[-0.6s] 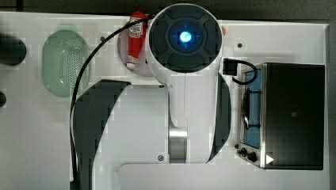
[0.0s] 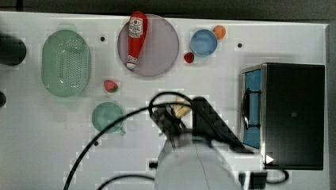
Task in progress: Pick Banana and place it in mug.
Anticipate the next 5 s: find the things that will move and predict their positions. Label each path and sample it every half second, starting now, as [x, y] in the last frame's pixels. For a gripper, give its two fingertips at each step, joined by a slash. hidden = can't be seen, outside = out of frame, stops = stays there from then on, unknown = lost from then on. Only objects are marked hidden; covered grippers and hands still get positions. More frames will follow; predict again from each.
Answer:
peeled yellow banana: [181, 109] hidden hidden hidden hidden [176, 105] [169, 104] [145, 110] [93, 115] [102, 114] [111, 112]
gripper: [197, 148]/[171, 116] [193, 126]/[176, 104] [184, 127]/[170, 109] [183, 124]/[170, 107] [182, 124]/[174, 114] [179, 116]/[174, 109] [181, 114]/[174, 106] [161, 118]/[151, 107] [90, 136]/[82, 127] [91, 127]/[84, 118] [105, 128]/[99, 117]

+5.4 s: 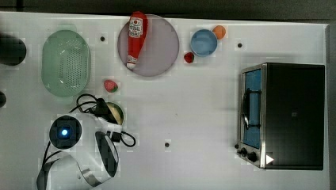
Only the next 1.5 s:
gripper: [110, 137]/[100, 118] [109, 132]/[97, 109] [145, 120]/[128, 90] [209, 138]/[188, 103]

